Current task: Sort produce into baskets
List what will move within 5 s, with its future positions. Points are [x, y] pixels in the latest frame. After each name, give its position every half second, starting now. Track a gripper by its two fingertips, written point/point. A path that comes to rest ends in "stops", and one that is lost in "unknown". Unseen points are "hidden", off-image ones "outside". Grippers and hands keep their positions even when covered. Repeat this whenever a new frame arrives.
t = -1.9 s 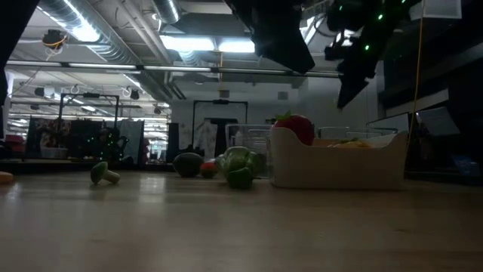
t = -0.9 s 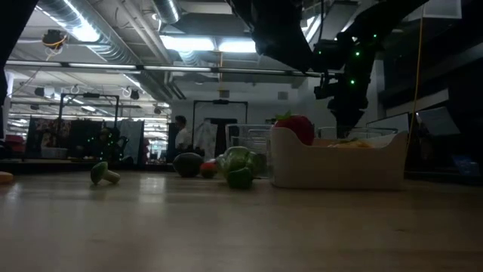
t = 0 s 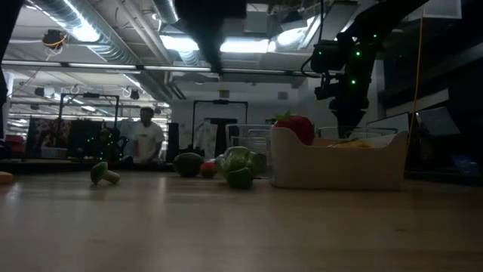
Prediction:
dark green avocado: [189, 165] [189, 165] [189, 165] [189, 165] [189, 165] [189, 165] [189, 165] [192, 157] [208, 134] [262, 103] [315, 71]
robot's left gripper: [220, 76]/[218, 72] [196, 118]/[196, 118] [189, 134]/[193, 135] [184, 144]/[191, 148] [185, 145]/[196, 144] [183, 157]/[194, 157] [186, 165]/[197, 165] [185, 166]/[193, 166] [198, 131]/[205, 130] [251, 78]/[261, 68] [324, 68]/[336, 50]

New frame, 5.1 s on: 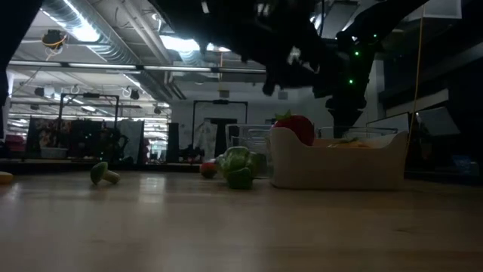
dark green avocado: [326, 65] [327, 115] [329, 130] [329, 136] stops
small red fruit: [208, 170] [208, 170] [208, 170] [208, 170] [208, 170] [208, 170] [208, 170] [208, 170] [209, 169] [209, 168] [207, 156]
robot's left gripper: [330, 81]/[343, 65] [329, 115]/[342, 106] [321, 120]/[338, 109] [325, 89]/[341, 72] [279, 56]/[288, 42] [209, 106]/[211, 101] [207, 141]/[210, 141] [210, 167]/[214, 170] [207, 174]/[211, 177] [208, 174]/[211, 176] [207, 167]/[210, 167]

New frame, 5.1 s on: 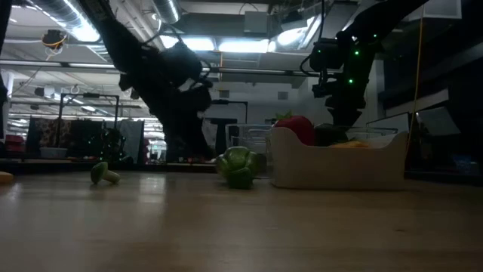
small red fruit: [206, 153] [238, 108] [270, 63] [303, 17] [312, 47] [321, 76] [325, 103] [311, 121] [315, 115] stops
robot's left gripper: [207, 161]/[210, 160] [233, 119]/[236, 110] [265, 48]/[268, 35] [309, 30]/[314, 17] [334, 104]/[342, 92] [330, 112]/[340, 100] [331, 104]/[341, 92] [310, 129]/[321, 120] [315, 122]/[325, 112] [313, 124]/[331, 107] [315, 98]/[329, 81]

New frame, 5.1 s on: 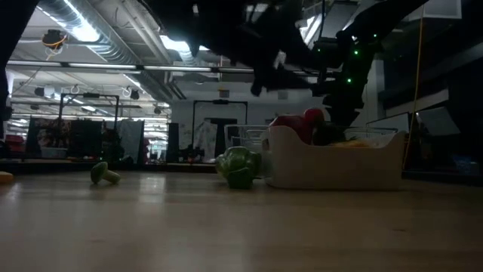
broccoli floret: [104, 174] [104, 174] [104, 174] [104, 174] [104, 174] [104, 174] [104, 174] [105, 174] [136, 156] [202, 102] [237, 72]
robot's left gripper: [313, 85]/[326, 69] [253, 62]/[256, 49] [163, 95]/[156, 85] [132, 147]/[124, 143] [110, 163]/[98, 159] [108, 174]/[95, 175] [106, 178]/[96, 179] [107, 178]/[102, 178] [130, 161]/[126, 160] [214, 99]/[214, 94] [252, 68]/[253, 63]
robot's right gripper: [332, 139]/[337, 137] [324, 136]/[329, 133] [321, 135]/[326, 134] [319, 112]/[324, 112] [301, 77]/[304, 86] [297, 58]/[295, 72] [292, 52]/[290, 65] [292, 52]/[290, 65] [291, 53]/[289, 66] [269, 44]/[267, 63] [259, 41]/[262, 65]

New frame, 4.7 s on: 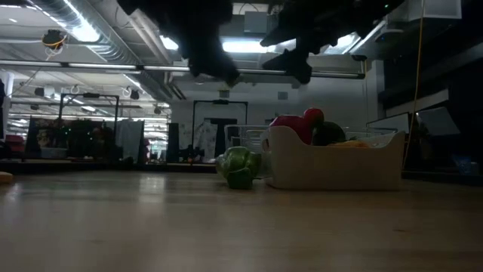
broccoli floret: [231, 78] [241, 67] [252, 57] [258, 51] [257, 52] [256, 57] hidden hidden hidden hidden hidden
robot's left gripper: [236, 82]/[237, 76] [258, 60]/[260, 54] [263, 53]/[264, 47] [263, 53]/[264, 48] [261, 55]/[264, 50] [258, 60]/[264, 52] [256, 64]/[262, 56] [256, 64]/[262, 56] [252, 71]/[258, 63] [252, 70]/[258, 63] [201, 107]/[194, 96]
robot's right gripper: [261, 46]/[263, 67] [259, 40]/[263, 65] [259, 39]/[263, 64] [260, 46]/[262, 57] [259, 47]/[259, 50] [258, 57]/[259, 61] [281, 96]/[282, 98] [317, 124]/[318, 124] [318, 125]/[320, 125] [322, 127]/[327, 128] [321, 127]/[327, 128]

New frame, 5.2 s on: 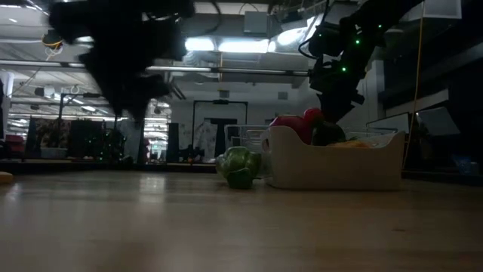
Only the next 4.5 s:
small reddish-orange produce piece: hidden hidden hidden hidden hidden [67, 147] [200, 87] [258, 50] [260, 43] [260, 42]
robot's left gripper: [139, 127]/[120, 116] [31, 161]/outside outside outside outside [77, 159]/[66, 153] [241, 87]/[241, 78] [267, 46]/[268, 36] stops
robot's right gripper: [321, 127]/[327, 128] [321, 127]/[327, 128] [321, 127]/[327, 128] [321, 127]/[327, 128] [320, 127]/[327, 128] [318, 126]/[324, 128] [305, 112]/[309, 119] [273, 62]/[271, 74] [260, 44]/[256, 54] [258, 48]/[256, 53]

